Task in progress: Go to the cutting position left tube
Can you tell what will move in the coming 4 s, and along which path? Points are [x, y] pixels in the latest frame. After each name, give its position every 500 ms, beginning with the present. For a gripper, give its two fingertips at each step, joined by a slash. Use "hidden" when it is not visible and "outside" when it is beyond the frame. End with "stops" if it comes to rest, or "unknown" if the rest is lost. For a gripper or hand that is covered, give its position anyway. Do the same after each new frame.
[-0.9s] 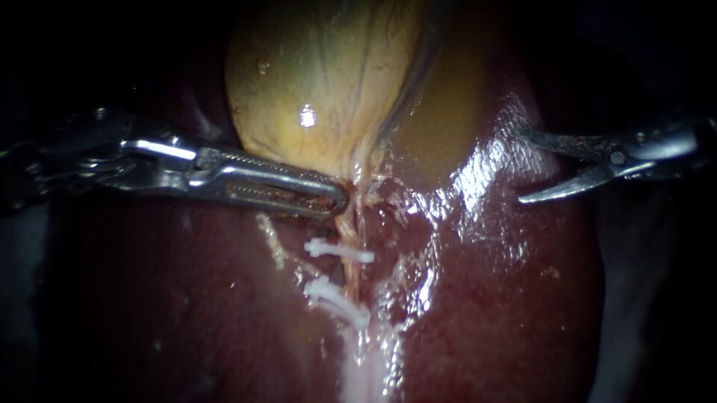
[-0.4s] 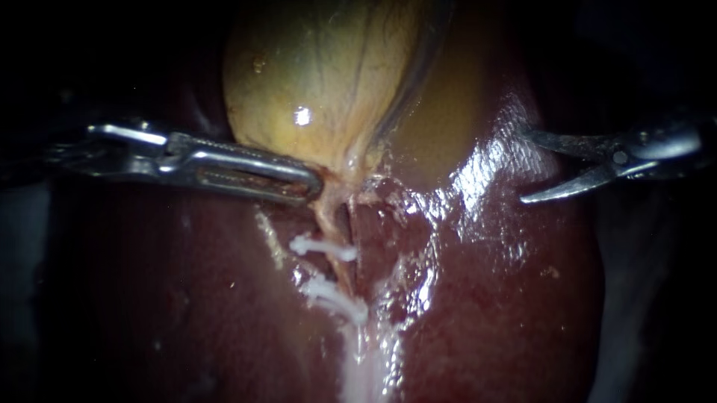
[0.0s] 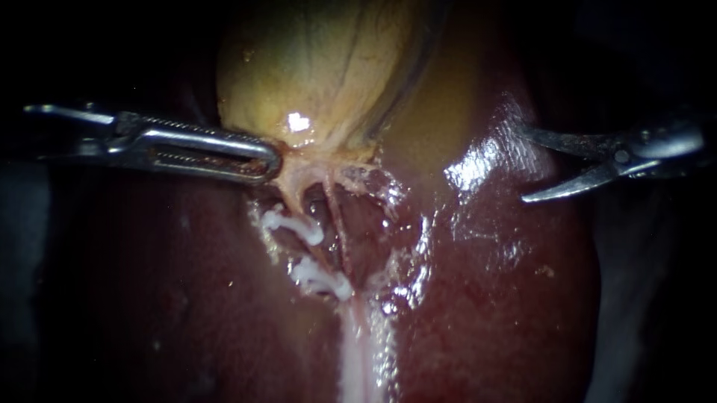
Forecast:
right gripper: [520, 130]/[522, 199] [505, 143]/[510, 214] [432, 173]/[431, 243] [373, 199]/[368, 269] [335, 222]/[327, 288] [311, 233]/[307, 297] [297, 240]/[288, 298] [274, 239]/[260, 291] [266, 237]/[245, 283]

